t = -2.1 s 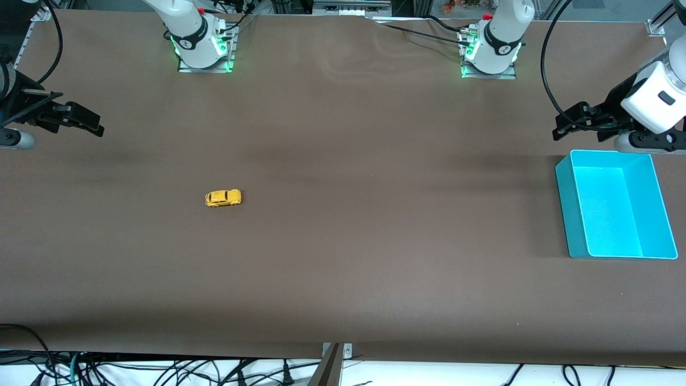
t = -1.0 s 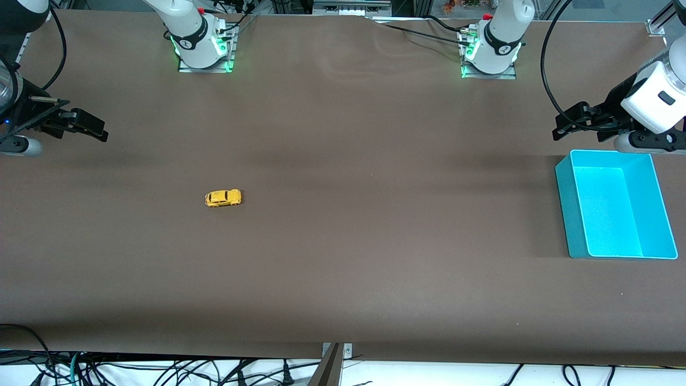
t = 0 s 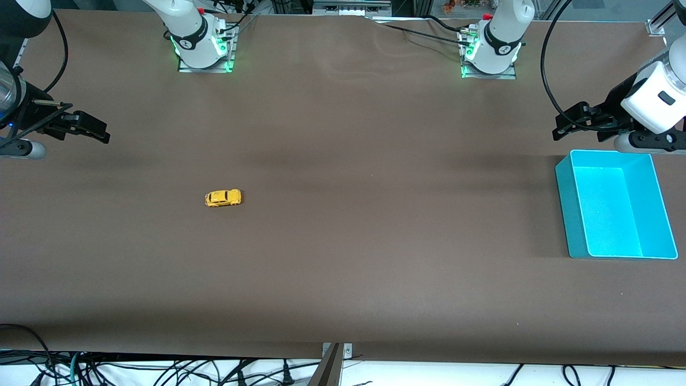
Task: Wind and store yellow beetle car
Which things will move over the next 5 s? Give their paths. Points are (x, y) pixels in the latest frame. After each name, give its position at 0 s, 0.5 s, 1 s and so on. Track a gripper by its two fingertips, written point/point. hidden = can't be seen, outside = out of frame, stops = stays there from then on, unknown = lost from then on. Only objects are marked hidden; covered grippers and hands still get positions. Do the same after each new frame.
yellow beetle toy car: (223, 197) (223, 197) (223, 197) (223, 197) (223, 197) (223, 197) (223, 197) (223, 197) (223, 198) (215, 197) (206, 196)
robot's right gripper: (66, 136)/(106, 139) (67, 135)/(107, 139) (81, 139)/(121, 138) (128, 160)/(162, 143) (166, 196)/(184, 168) (206, 212)/(208, 183) (220, 210)/(219, 184) (222, 210)/(221, 186) (222, 205)/(221, 193) stops

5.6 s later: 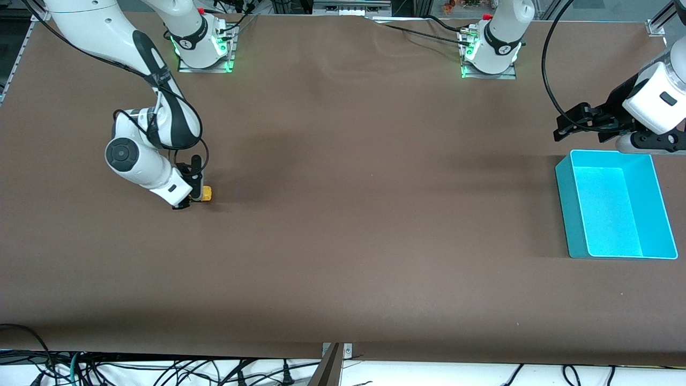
yellow beetle toy car: (194, 194) (185, 193) (177, 192) (171, 191) (170, 189) (200, 190) (273, 196) (360, 203) (410, 207) (418, 208) (425, 209)
robot's left gripper: (557, 136)/(598, 138) (557, 136)/(598, 138) (557, 136)/(598, 138) (557, 136)/(598, 138) (557, 136)/(598, 138) (557, 136)/(598, 138) (557, 136)/(598, 138) (557, 136)/(598, 138) (558, 137)/(599, 139) (551, 140)/(591, 142) (487, 155)/(524, 162)
robot's right gripper: (192, 200)/(192, 188) (182, 199)/(183, 186) (173, 198)/(175, 186) (167, 197)/(168, 185) (163, 196)/(164, 181) (161, 193)/(161, 166) (154, 199)/(159, 171) (141, 212)/(156, 183) (133, 210)/(160, 187) (107, 190)/(144, 177) (34, 145)/(77, 141)

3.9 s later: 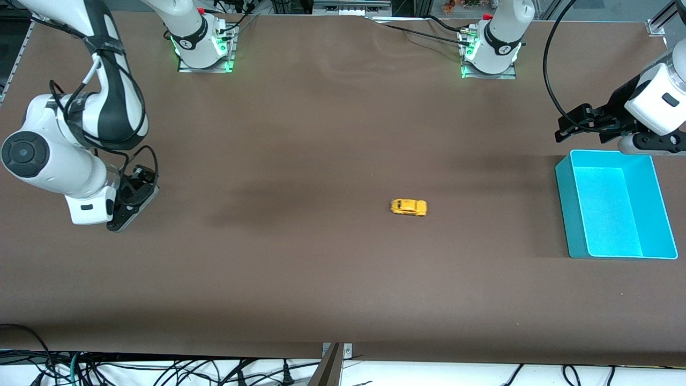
yellow beetle toy car: (408, 207) (416, 208) (423, 209) (428, 209) hidden hidden (428, 209) (428, 209) (428, 208) (429, 208) (437, 209)
robot's left gripper: (559, 137)/(599, 138) (557, 139)/(598, 140) (504, 151)/(543, 156) (437, 169)/(469, 185) (426, 195)/(441, 224) (419, 198)/(424, 226) (423, 190)/(426, 218) (425, 188)/(427, 215) (425, 192)/(426, 213) (425, 197)/(425, 209) (430, 199)/(431, 211)
robot's right gripper: (130, 213)/(154, 187) (118, 199)/(152, 183) (57, 153)/(98, 148) (26, 133)/(70, 129) (32, 135)/(76, 133) (56, 133)/(98, 133) (71, 146)/(110, 145) (52, 137)/(94, 137) (46, 168)/(87, 170) (40, 153)/(80, 157) (49, 154)/(89, 157)

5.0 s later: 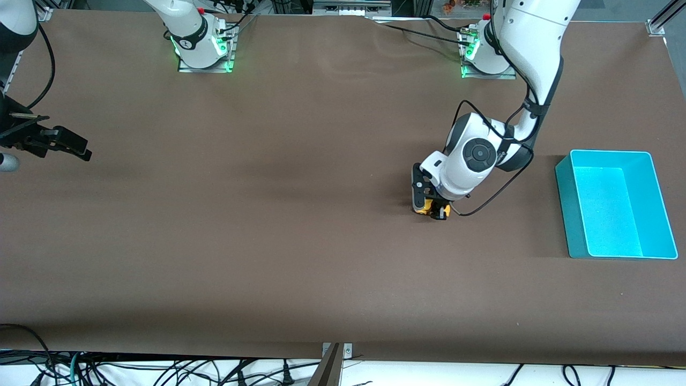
yellow beetle toy car: (432, 209) (502, 202) (571, 196) (611, 199) (605, 208) (599, 209) stops
robot's left gripper: (429, 199)/(430, 211) (473, 192)/(474, 205) (580, 190)/(581, 205) (622, 189)/(623, 203) (601, 204)/(602, 216) (596, 202)/(597, 215) (591, 197)/(598, 223) (574, 184)/(595, 212) (563, 165)/(597, 176) (589, 164)/(633, 171) (581, 142)/(623, 144)
robot's right gripper: (48, 154)/(88, 157) (55, 144)/(94, 146) (52, 128)/(92, 130) stops

